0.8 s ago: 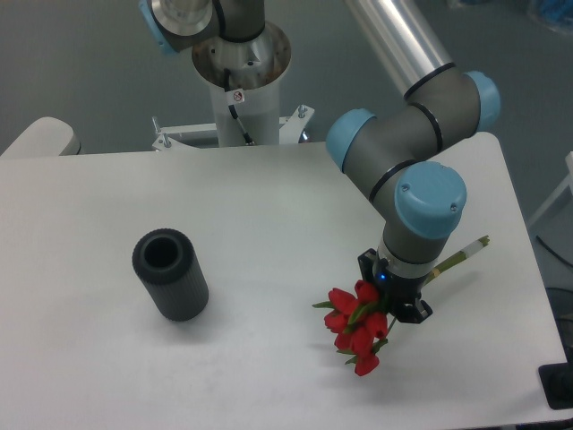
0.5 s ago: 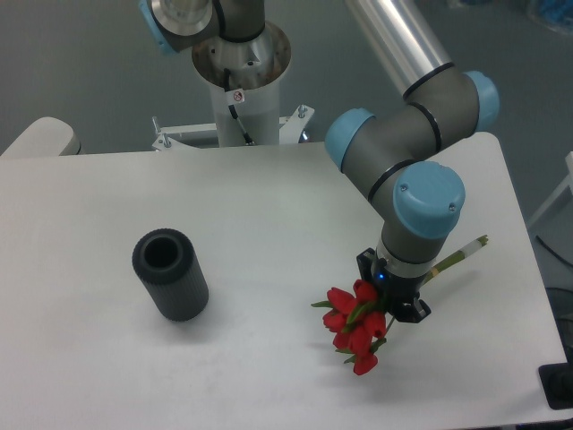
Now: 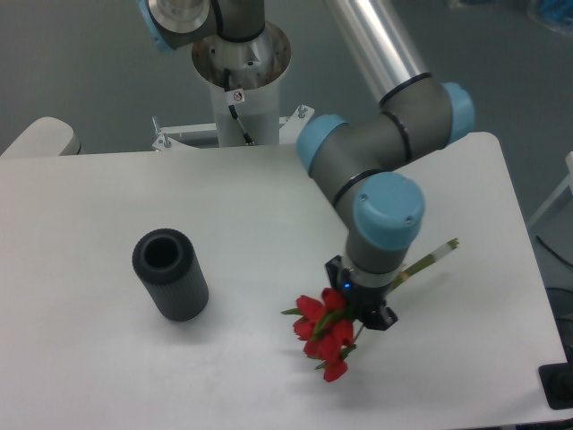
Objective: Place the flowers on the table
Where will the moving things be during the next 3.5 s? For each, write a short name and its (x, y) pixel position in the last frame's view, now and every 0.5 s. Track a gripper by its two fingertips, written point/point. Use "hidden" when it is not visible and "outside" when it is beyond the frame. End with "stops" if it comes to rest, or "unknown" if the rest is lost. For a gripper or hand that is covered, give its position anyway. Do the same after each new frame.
red tulip bouquet: (356, 313) (299, 321) (266, 330) (245, 339) (238, 331) stops
gripper: (357, 314)/(357, 314) (299, 325)/(299, 325) (256, 331)/(256, 331) (253, 351)/(241, 338) (278, 361)/(243, 324) (329, 352)/(294, 313) (400, 340)/(368, 298) (426, 341)/(395, 299)

